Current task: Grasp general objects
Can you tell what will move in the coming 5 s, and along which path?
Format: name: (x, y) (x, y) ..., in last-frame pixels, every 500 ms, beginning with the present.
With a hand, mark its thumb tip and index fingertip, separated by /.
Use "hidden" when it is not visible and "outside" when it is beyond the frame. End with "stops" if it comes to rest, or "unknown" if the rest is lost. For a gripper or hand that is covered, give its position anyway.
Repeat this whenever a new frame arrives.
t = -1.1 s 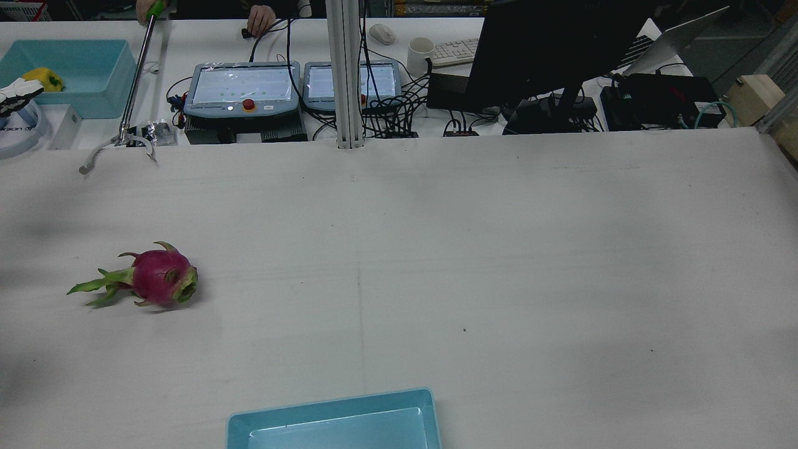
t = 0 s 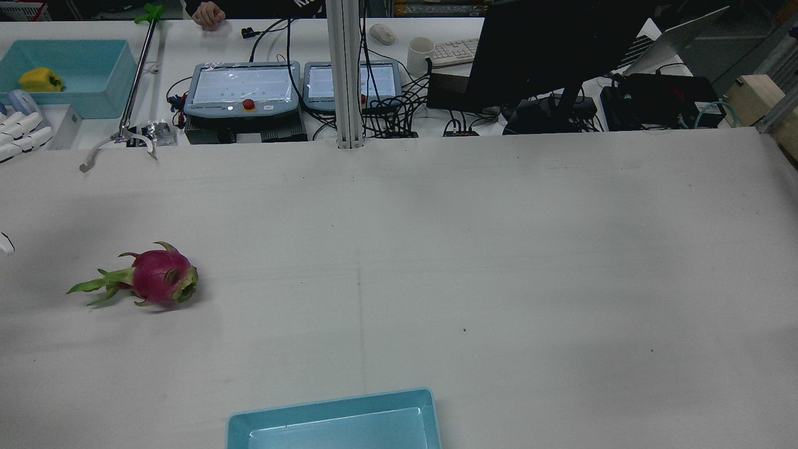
pink dragon fruit: (155, 277) (155, 277) (155, 277) (155, 277) (155, 277) (157, 278) (158, 277) (153, 282) (159, 281) (185, 290) (236, 337)
white five-fingered robot hand: (12, 252)/(51, 131) (41, 271)/(86, 165) (67, 294)/(111, 191) (112, 309)/(150, 211) (141, 311)/(174, 216) (158, 326)/(187, 229) (163, 321)/(191, 226) (168, 322)/(170, 248) (175, 319)/(176, 247) (198, 330)/(205, 254) (244, 387)/(264, 297)
human hand on the left: (223, 16)/(213, 27) outside outside (298, 13)/(287, 17) (298, 12)/(287, 17) (298, 12)/(287, 17) (298, 12)/(287, 17) (298, 12)/(287, 17) outside outside (199, 16)/(191, 28)
human hand on the right: outside outside (370, 19)/(382, 25) (374, 29)/(385, 37) (373, 29)/(384, 37) (373, 29)/(384, 37) (373, 29)/(384, 37) (373, 29)/(384, 37) outside outside (253, 12)/(261, 19)

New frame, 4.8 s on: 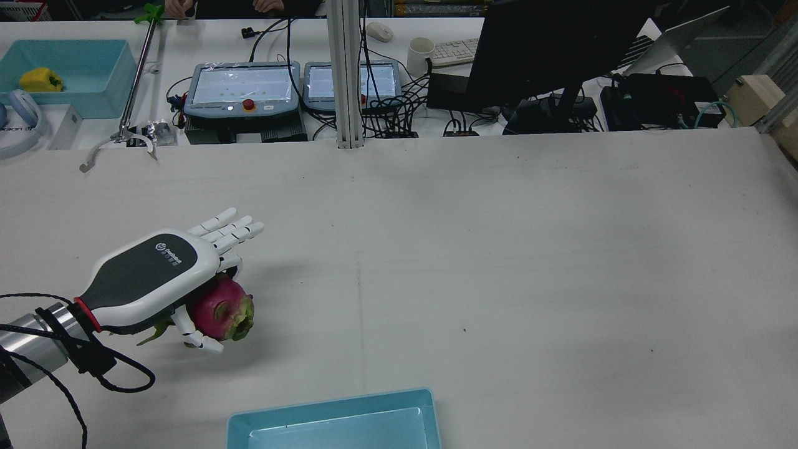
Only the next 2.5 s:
pink dragon fruit: (212, 307) (272, 383) (296, 424) (307, 435) (356, 440) (354, 439)
white five-fingered robot hand: (222, 350)/(236, 268) (277, 442)/(307, 340) (293, 448)/(330, 383) (297, 448)/(333, 400) (296, 434)/(371, 352) (309, 374)/(358, 269)
human hand on the left: (191, 7)/(182, 19) (212, 30)/(203, 41) (232, 27)/(227, 36) (247, 21)/(248, 31) stops
human hand on the right: (254, 5)/(261, 11) (251, 22)/(261, 30) stops

